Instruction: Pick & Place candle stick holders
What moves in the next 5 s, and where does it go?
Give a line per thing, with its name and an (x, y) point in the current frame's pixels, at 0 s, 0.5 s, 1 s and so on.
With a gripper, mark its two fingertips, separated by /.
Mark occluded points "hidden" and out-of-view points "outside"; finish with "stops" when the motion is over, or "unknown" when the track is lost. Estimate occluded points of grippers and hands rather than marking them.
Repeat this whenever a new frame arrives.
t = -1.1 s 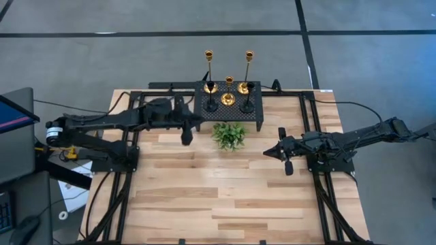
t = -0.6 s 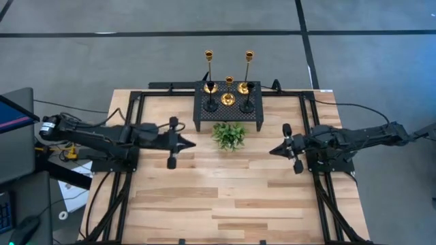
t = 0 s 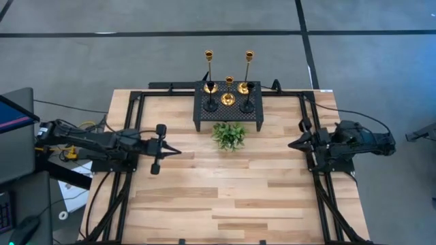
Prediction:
robot's right gripper: (288, 146)/(288, 146) (289, 145)/(289, 145) (289, 145)/(289, 145) (289, 145)/(289, 145) (280, 149)/(280, 149) (275, 153)/(275, 153) stops

